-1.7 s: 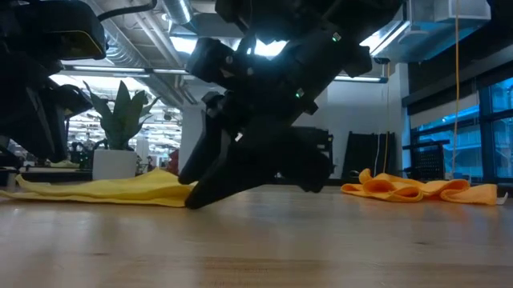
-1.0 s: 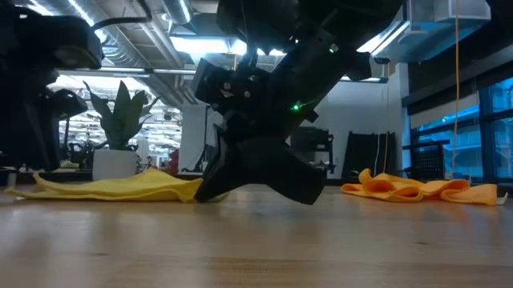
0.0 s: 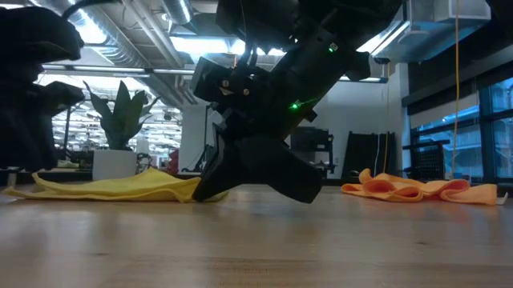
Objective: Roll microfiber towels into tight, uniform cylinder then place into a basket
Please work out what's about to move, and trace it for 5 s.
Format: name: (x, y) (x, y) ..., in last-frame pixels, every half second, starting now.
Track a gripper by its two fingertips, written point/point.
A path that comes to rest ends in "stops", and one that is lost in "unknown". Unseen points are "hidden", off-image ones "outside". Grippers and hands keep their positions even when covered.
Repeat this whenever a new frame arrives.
yellow microfiber towel: (117, 188) (117, 188) (117, 188) (117, 188) (115, 188) (112, 188) (109, 188) (108, 188) (106, 188) stops
robot's left gripper: (50, 168)/(37, 170) (57, 173)/(45, 176) (60, 173)/(46, 175) (61, 175)/(45, 180) (58, 190)/(40, 197) (40, 195)/(19, 201) (47, 182)/(26, 186) (45, 198)/(25, 203) (43, 189)/(21, 192) (48, 206)/(27, 212) (31, 214)/(25, 216)

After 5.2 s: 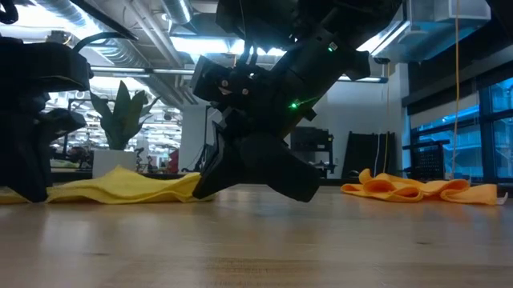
yellow microfiber towel: (103, 188) (101, 187) (100, 186) (94, 178) (99, 176) (106, 175) (112, 178) (116, 184) stops
robot's left gripper: (33, 214)/(32, 214) outside outside outside (28, 151)/(28, 151) (42, 152)/(42, 152) (70, 183)/(70, 183) (72, 186)/(72, 186) (78, 180)/(75, 184) (95, 118)/(90, 121) (75, 188)/(71, 193)
robot's right gripper: (197, 193)/(197, 192) (193, 194)/(193, 193) (187, 199)/(187, 198) (180, 167)/(181, 167) (182, 162)/(183, 161) (193, 161)/(194, 160) (209, 174)/(210, 174) (211, 192)/(212, 191) (209, 189)/(215, 184) (209, 188)/(215, 182) (200, 175)/(207, 170)

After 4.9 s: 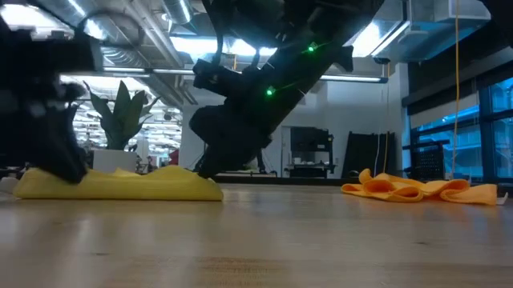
yellow microfiber towel: (117, 186) (117, 185) (117, 185) (113, 184) (108, 184) (106, 184) (106, 184) (106, 184) (111, 184) stops
robot's left gripper: (83, 175)/(78, 180) (73, 194)/(68, 199) (73, 195)/(68, 200) (72, 195)/(67, 200) (71, 194)/(66, 199) (44, 165)/(34, 169) (19, 180)/(7, 186) (13, 189)/outside (35, 180)/(13, 190) (39, 176)/(19, 186) (56, 148)/(38, 158)
robot's right gripper: (201, 176)/(208, 172) (199, 145)/(203, 138) (196, 189)/(194, 175) (199, 197)/(198, 185) (200, 201)/(200, 200) (199, 197)/(200, 197) stops

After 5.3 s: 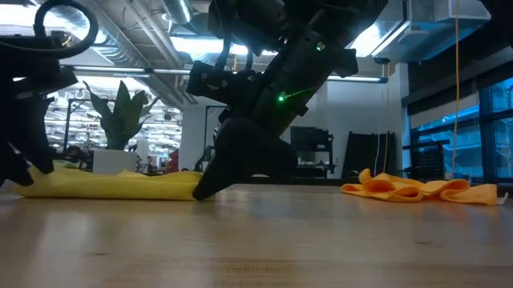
yellow microfiber towel: (112, 185) (111, 186) (110, 186) (105, 186) (102, 182) (99, 178) (103, 178) (125, 175) (138, 170) (107, 178) (81, 179)
robot's left gripper: (46, 173)/(29, 184) (34, 192)/(14, 203) (34, 197)/(26, 203) outside (3, 160)/(3, 160) (8, 163)/(8, 163) outside (47, 162)/(47, 162) (67, 153)/(67, 153) (20, 165)/(20, 165) outside
robot's right gripper: (197, 195)/(197, 195) (197, 195)/(197, 195) (197, 195)/(197, 195) (193, 200)/(193, 200) (191, 166)/(191, 165) (188, 168)/(188, 168) (178, 150)/(179, 150) (207, 164)/(208, 164) (214, 156)/(214, 156) (205, 171)/(205, 171) (196, 156)/(196, 156)

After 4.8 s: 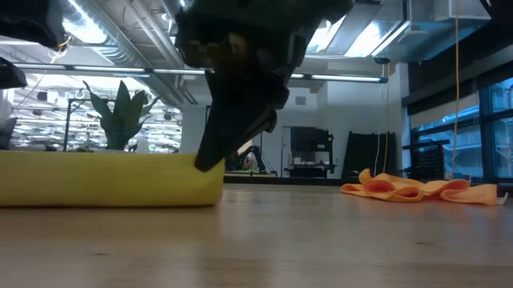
yellow microfiber towel: (80, 179) (81, 179) (72, 175) (55, 163) (54, 165) (57, 186) (57, 193) (49, 190) (39, 186) stops
robot's left gripper: outside (1, 158)/(1, 158) outside outside outside outside outside outside outside outside outside
robot's right gripper: (202, 167)/(202, 167) (196, 156)/(197, 156) (193, 155)/(193, 155) (180, 113)/(180, 114) (174, 121)/(174, 122) (180, 173)/(180, 174) (169, 186)/(170, 187) (146, 173)/(155, 176) (138, 167)/(155, 173) (146, 170)/(161, 171) (146, 170)/(161, 171)

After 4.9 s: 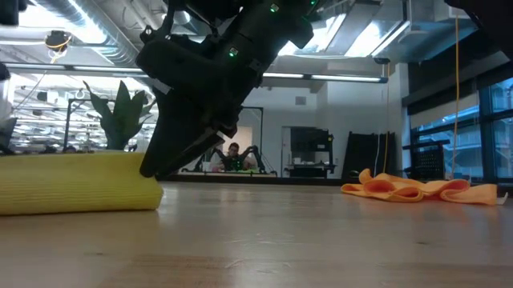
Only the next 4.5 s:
robot's right gripper: (145, 170)/(161, 171) (132, 148)/(142, 146) (122, 162)/(120, 148) (128, 204)/(126, 183) (136, 209)/(136, 190) (139, 204)/(139, 203) (141, 208)/(141, 207) (143, 197)/(143, 197) stops

